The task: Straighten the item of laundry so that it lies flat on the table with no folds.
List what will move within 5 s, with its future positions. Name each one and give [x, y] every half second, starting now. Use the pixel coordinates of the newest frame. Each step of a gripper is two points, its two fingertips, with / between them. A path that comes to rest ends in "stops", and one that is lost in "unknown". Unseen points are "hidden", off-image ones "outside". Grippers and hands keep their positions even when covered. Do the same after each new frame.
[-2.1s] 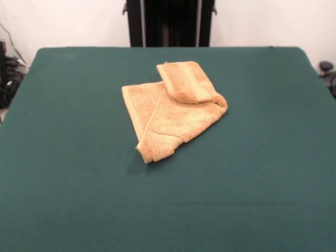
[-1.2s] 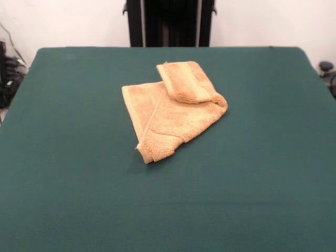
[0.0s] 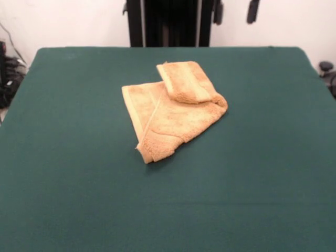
gripper: [246, 24]/[222, 25] [200, 60]/[175, 59] [182, 84]/[158, 83] [191, 84]/[169, 84] [213, 83]/[190, 84] [205, 85]/[183, 85] [219, 83]/[196, 84] [248, 78]/[226, 80] [248, 75]/[225, 76] [249, 70]/[226, 71] [245, 63]/[223, 64]

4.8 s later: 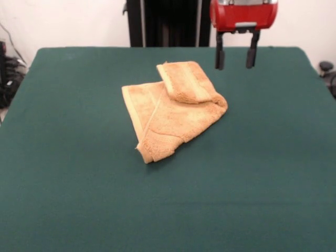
gripper: [248, 68]/[226, 69] [245, 63]/[223, 64] [246, 62]/[224, 63] [243, 58]/[221, 59] [233, 55]/[209, 55] [219, 62]/[195, 62] [213, 67]/[189, 66] [203, 71]/[180, 70] [201, 71]/[180, 70] [198, 65]/[179, 64] [196, 60]/[177, 60]

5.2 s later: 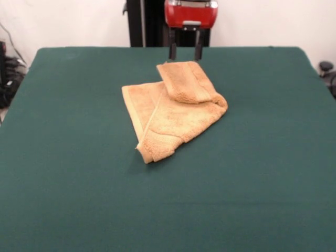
gripper: [196, 59]/[178, 59] [201, 58]/[183, 57] [198, 63]/[181, 63] [197, 70]/[180, 71] [198, 72]/[180, 73] [194, 77]/[177, 77] [193, 86]/[176, 87] [192, 88]/[176, 88] [191, 88]/[174, 89] [181, 86]/[164, 86] [158, 83]/[141, 82]

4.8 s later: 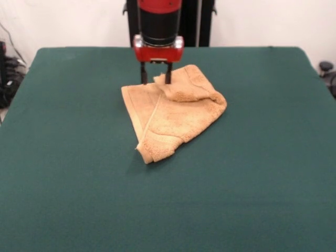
gripper: [165, 84]/[147, 83] [155, 82]/[138, 81] [156, 81]/[138, 80] [164, 81]/[146, 81] [167, 82]/[150, 81] [168, 82]/[151, 81] [177, 83]/[160, 83] [181, 88]/[164, 89] stops

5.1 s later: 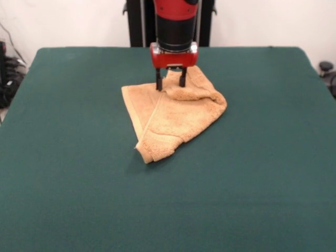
gripper: [180, 89]/[163, 90] [180, 89]/[163, 89] [180, 89]/[163, 90] [180, 89]/[163, 90] [180, 89]/[163, 90] [178, 89]/[162, 90] [178, 88]/[161, 89] [178, 87]/[161, 88] [171, 83]/[154, 83] [168, 81]/[151, 82] [169, 84]/[152, 84]

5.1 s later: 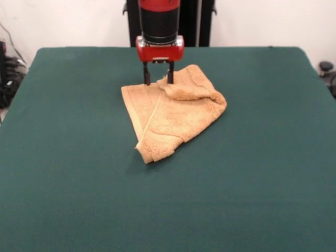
gripper: [169, 84]/[153, 85] [169, 87]/[153, 87] [169, 86]/[153, 86] [169, 86]/[153, 86] [169, 86]/[153, 86] [163, 86]/[163, 86] [163, 86]/[163, 86] [167, 86]/[150, 86] stops

